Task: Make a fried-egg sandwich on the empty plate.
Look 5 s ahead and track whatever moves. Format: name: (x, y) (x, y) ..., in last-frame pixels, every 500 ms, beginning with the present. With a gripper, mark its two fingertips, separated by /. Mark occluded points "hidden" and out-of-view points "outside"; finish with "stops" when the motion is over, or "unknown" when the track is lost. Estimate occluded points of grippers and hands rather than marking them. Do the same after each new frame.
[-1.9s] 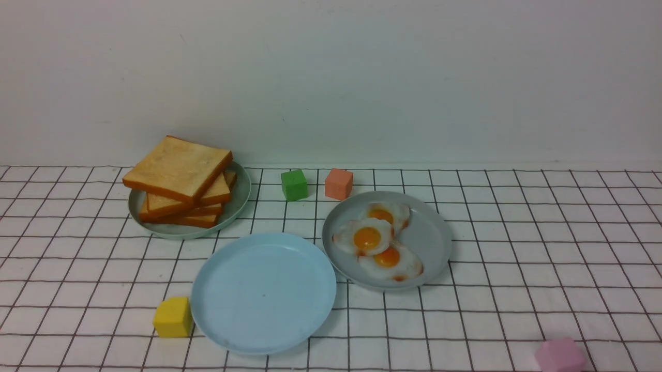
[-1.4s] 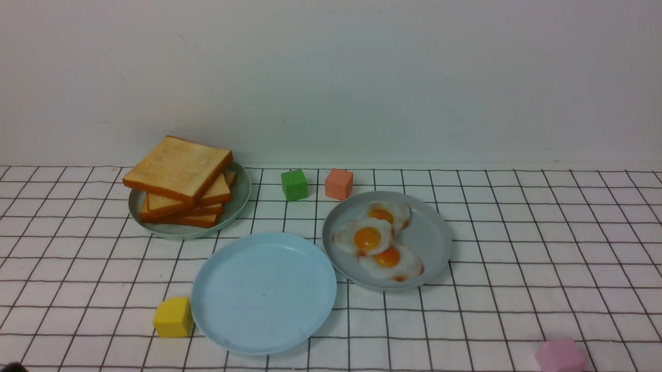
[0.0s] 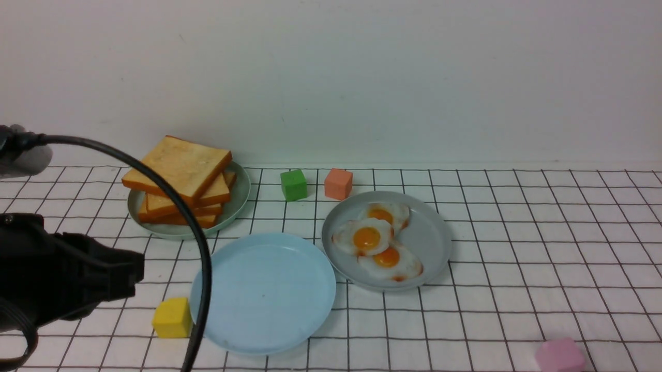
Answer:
toast slice: (178, 169) (178, 169) (178, 169) (178, 169) (178, 169) (192, 187) (227, 229) (252, 283) (256, 287) (260, 290) (264, 293)
robot's left gripper: (137, 266)/(137, 266) (151, 266)/(151, 266) (189, 201)/(189, 201) (179, 175)/(191, 178) (185, 165)/(214, 175) (192, 183)/(204, 188) (229, 176)/(230, 176) (276, 292)/(280, 295) (260, 259)/(295, 274) (110, 251)/(110, 251) (77, 288)/(77, 288)
robot's right gripper: outside outside outside (659, 296)/(660, 295) (655, 293)/(658, 292) (655, 293)/(658, 292) (654, 294)/(658, 292) (653, 297)/(657, 295) (621, 288)/(628, 286) (454, 229)/(463, 228) (384, 217)/(408, 221)

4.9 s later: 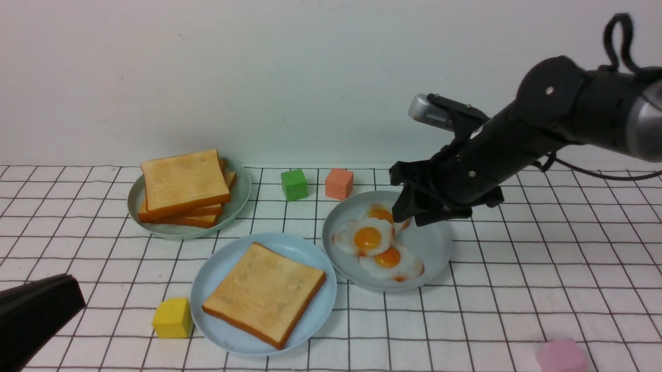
fried egg: (363, 238) (363, 238) (363, 238) (362, 238) (339, 248) (301, 264) (264, 280) (269, 287) stops
robot's left gripper: (75, 290)/(75, 290) (82, 290)/(82, 290) (82, 289)/(82, 289) (82, 289)/(82, 289) (82, 289)/(82, 289) (108, 317)/(108, 317) (111, 316)/(111, 316) (109, 327)/(109, 327) (170, 310)/(170, 310) (192, 188)/(192, 188) (192, 183)/(208, 199)
robot's right gripper: (393, 215)/(414, 219) (375, 222)/(399, 229) (373, 226)/(397, 233) (372, 225)/(393, 233) (382, 226)/(388, 229) (332, 196)/(338, 198) (280, 256)/(285, 258) (306, 263)/(335, 266) (467, 218)/(468, 218) (586, 248)/(588, 247) (597, 262)/(599, 261)

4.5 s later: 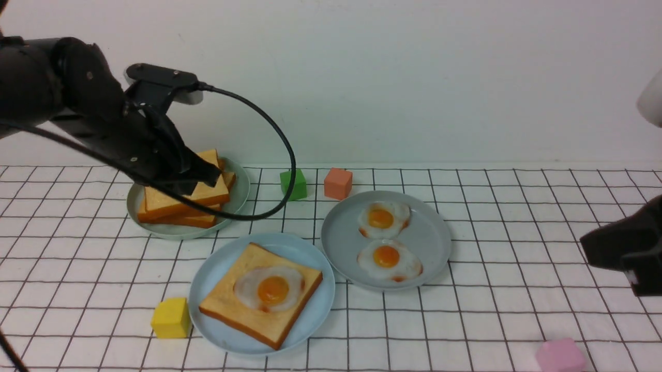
toast slice: (185, 184) (183, 183) (181, 182) (186, 190) (220, 229) (253, 269) (259, 276) stops
robot's left gripper: (192, 188)/(192, 188) (192, 183)/(208, 199) (198, 192)/(210, 207) (197, 175)/(199, 178) (247, 213)/(251, 215) (289, 260)/(293, 263) (294, 273)/(306, 280) (295, 258)/(317, 268) (168, 213)/(168, 213) (84, 348)/(84, 348) outside
robot's right gripper: (586, 248)/(588, 247) (597, 262)/(599, 261) (583, 264)/(587, 262) (577, 276)/(581, 273) (598, 281)/(603, 278) (608, 287)/(614, 283) (606, 285)/(613, 280) (610, 289)/(618, 283) outside outside outside

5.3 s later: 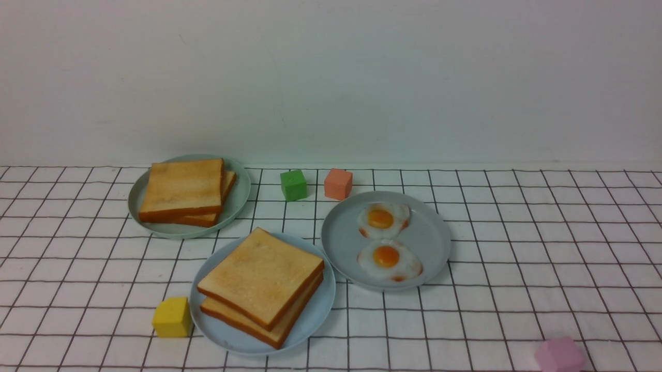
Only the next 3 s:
robot's left gripper: outside outside outside (70, 369)/(70, 369) outside stops

